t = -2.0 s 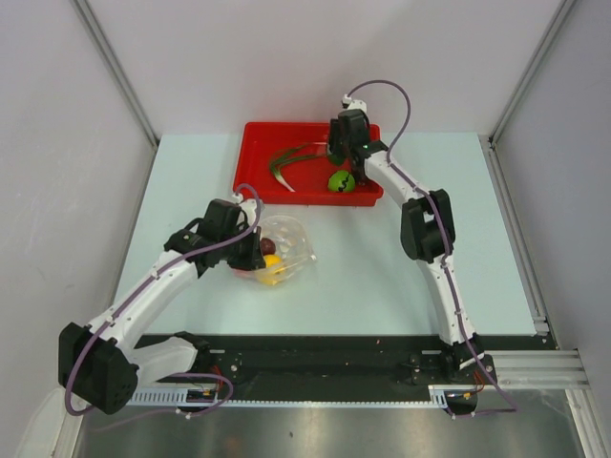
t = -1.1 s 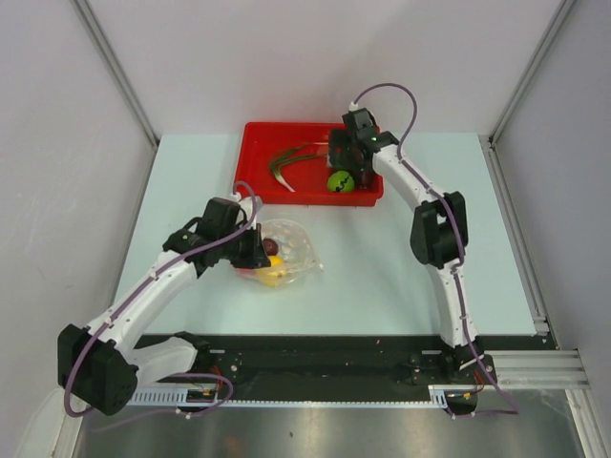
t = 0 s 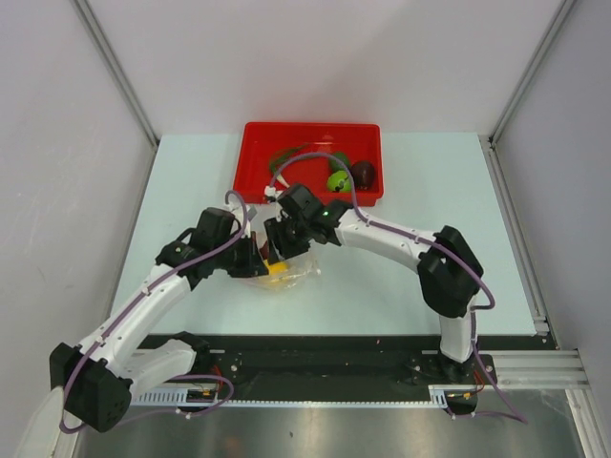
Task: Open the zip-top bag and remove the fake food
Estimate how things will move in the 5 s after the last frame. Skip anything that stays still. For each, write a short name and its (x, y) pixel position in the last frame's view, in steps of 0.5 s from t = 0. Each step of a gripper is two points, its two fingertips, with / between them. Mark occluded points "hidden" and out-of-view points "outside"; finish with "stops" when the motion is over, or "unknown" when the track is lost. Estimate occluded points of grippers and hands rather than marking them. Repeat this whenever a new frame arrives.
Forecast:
yellow fake lemon: (276, 273) (273, 271) (271, 268) (270, 255) (268, 209) (278, 148) (287, 153) (294, 170) (300, 177) hidden hidden
small dark fake plum: (268, 250) hidden hidden hidden (284, 246) (286, 250) (285, 253) (285, 254) (282, 257) (281, 260) (281, 266)
robot's left gripper: (267, 271)/(267, 271) (264, 281)/(264, 281) (264, 281)/(264, 281) (263, 278)/(263, 278) (262, 270)/(262, 270) (261, 267)/(261, 267) (259, 267)/(259, 267) (260, 267)/(260, 267) (264, 266)/(264, 266) (269, 263)/(269, 263) (270, 256)/(270, 256)
robot's right gripper: (270, 263)/(280, 259) (263, 283)/(284, 271) (263, 281)/(284, 267) (267, 267)/(286, 255) (264, 224)/(282, 220) (271, 144)/(284, 151) (290, 169)/(306, 175) (289, 176)/(309, 180) (289, 184)/(313, 187) (284, 192)/(308, 185) (280, 236)/(288, 231)

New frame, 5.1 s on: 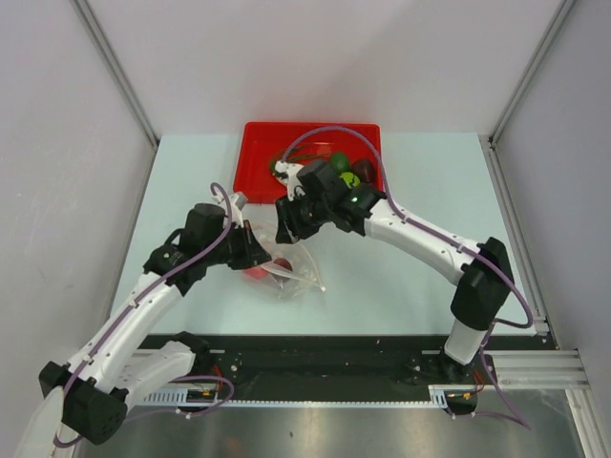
clear zip-top bag: (281, 255) (281, 256) (281, 255) (278, 252) (276, 251) (270, 248) (270, 249) (276, 252) (278, 254) (272, 255) (269, 254)
small dark fake plum: (282, 267) (281, 261) (281, 260) hidden hidden hidden (264, 247) hidden hidden hidden hidden
red fake apple: (255, 267) (254, 270) (255, 270) (255, 271) (255, 271) (248, 271) (246, 272) (254, 273) (257, 276) (252, 280) (249, 280)
robot's left gripper: (270, 257)/(270, 257) (273, 258)/(273, 258) (273, 259)/(273, 259) (272, 259)/(272, 259) (274, 264)/(274, 264) (272, 266)/(272, 266) (269, 266)/(269, 266) (276, 269)/(276, 269) (287, 273)/(287, 273) (285, 278)/(285, 278) (282, 276)/(282, 276)
robot's right gripper: (278, 240)/(286, 236) (278, 243)/(296, 235) (276, 244)/(289, 237) (272, 257)/(281, 253) (268, 257)/(287, 248) (263, 256)/(276, 251) (275, 254)/(275, 254) (265, 256)/(278, 251) (265, 256)/(288, 252) (259, 260)/(282, 256) (260, 258)/(274, 254)

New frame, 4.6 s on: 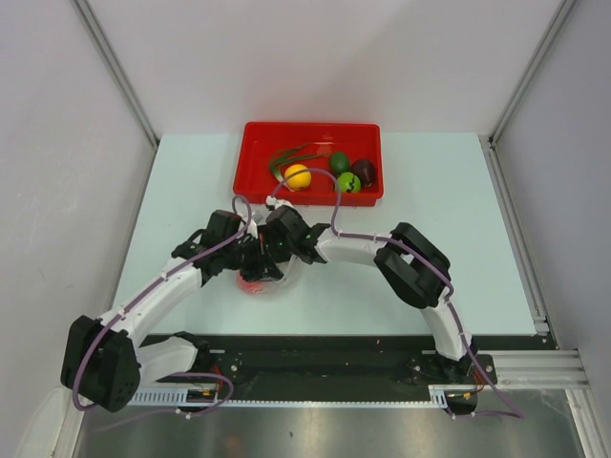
clear zip-top bag: (270, 255) (269, 254) (278, 255) (280, 255) (280, 254) (285, 257) (293, 259) (298, 255) (296, 255) stops
small dark fake plum: hidden hidden hidden (288, 214) (317, 179) hidden hidden hidden (324, 184) stops
red fake apple: (250, 281) (248, 280) (250, 269) (251, 268) (252, 266) (257, 267) (264, 269) (271, 269) stops
robot's left gripper: (284, 277)/(284, 277) (280, 274)/(280, 274) (271, 271)/(271, 271) (271, 272)/(271, 272) (272, 266)/(272, 266) (274, 266)/(274, 266) (284, 263)/(284, 263) (291, 260)/(291, 260) (283, 259)/(295, 257) (238, 255)/(241, 253) (253, 265)/(253, 264)
robot's right gripper: (258, 259)/(279, 255) (263, 260)/(277, 255) (270, 255)/(283, 250) (290, 193)/(304, 192) (309, 172)/(323, 173) (309, 183)/(331, 184) (299, 212)/(310, 211) (279, 254)/(284, 253) (279, 260)/(283, 260) (279, 260)/(287, 259) (273, 265)/(290, 264)

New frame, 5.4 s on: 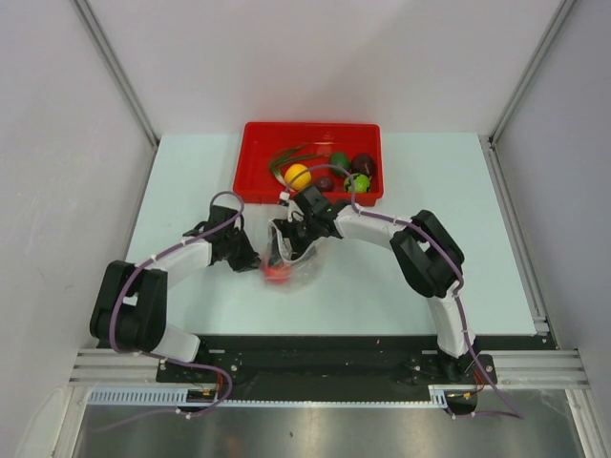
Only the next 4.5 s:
clear zip-top bag: (293, 252) (298, 249) (297, 258) (303, 269) (307, 258) (307, 249) stops
red fake apple: (276, 270) (284, 267) (296, 258) (303, 251) (306, 224) (310, 182) (319, 155) (321, 155) (316, 155) (307, 156)
robot's left gripper: (263, 265)/(263, 265) (251, 261)/(263, 254) (255, 237)/(275, 229) (277, 229)/(295, 224) (270, 239)/(291, 235) (268, 239)/(290, 236) (262, 234)/(285, 233) (258, 237)/(282, 238) (267, 235)/(288, 234) (246, 226)/(271, 228)
robot's right gripper: (271, 266)/(288, 265) (287, 257)/(292, 256) (303, 252)/(310, 250) (305, 251)/(312, 249) (313, 219)/(320, 219) (316, 184)/(322, 186) (328, 144)/(333, 147) (323, 145)/(339, 155) (333, 166)/(355, 176) (352, 226)/(383, 230)

